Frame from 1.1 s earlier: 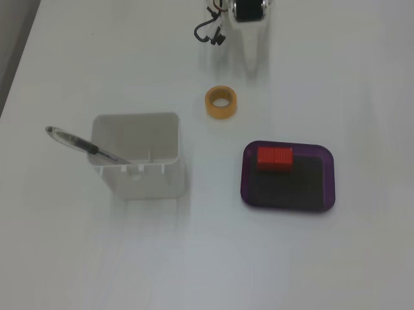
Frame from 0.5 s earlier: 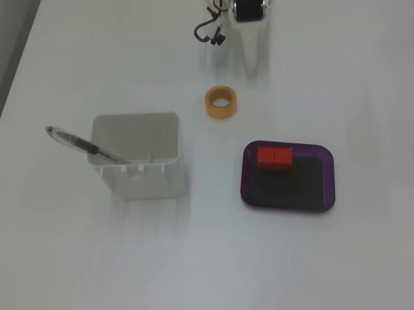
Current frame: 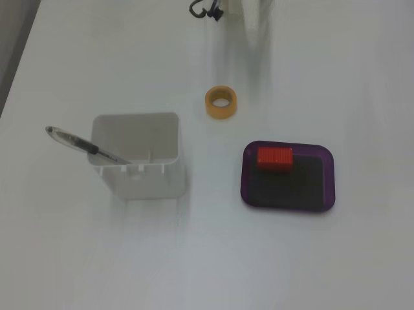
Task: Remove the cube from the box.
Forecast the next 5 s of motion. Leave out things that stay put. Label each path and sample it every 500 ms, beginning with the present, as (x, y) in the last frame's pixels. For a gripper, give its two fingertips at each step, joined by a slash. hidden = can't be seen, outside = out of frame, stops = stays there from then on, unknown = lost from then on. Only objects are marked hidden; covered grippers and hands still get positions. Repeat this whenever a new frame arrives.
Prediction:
red block: (275, 159) (275, 159) (275, 159) (275, 159) (276, 166) (277, 168) (280, 173) (280, 172) (282, 162) (287, 136) (281, 104)
gripper: (254, 52)/(254, 52) (277, 81)/(281, 96) (290, 131)/(297, 155) (273, 148)/(276, 173) (276, 154)/(277, 160) (277, 155)/(278, 162) (277, 155)/(280, 174) (275, 160)/(278, 180) (276, 162)/(277, 167) (286, 137)/(287, 142) (281, 102)/(282, 106)

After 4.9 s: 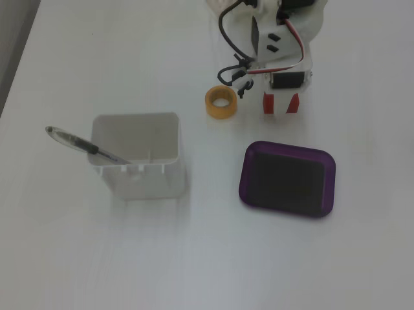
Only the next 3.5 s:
red block: (281, 103) (284, 105) (287, 108) stops
gripper: (279, 104)/(280, 108) (285, 106)/(286, 110) (284, 99)/(287, 115) (277, 69)/(280, 78) (258, 61)/(259, 67) (254, 61)/(256, 69) (253, 61)/(253, 61) (253, 61)/(253, 61)

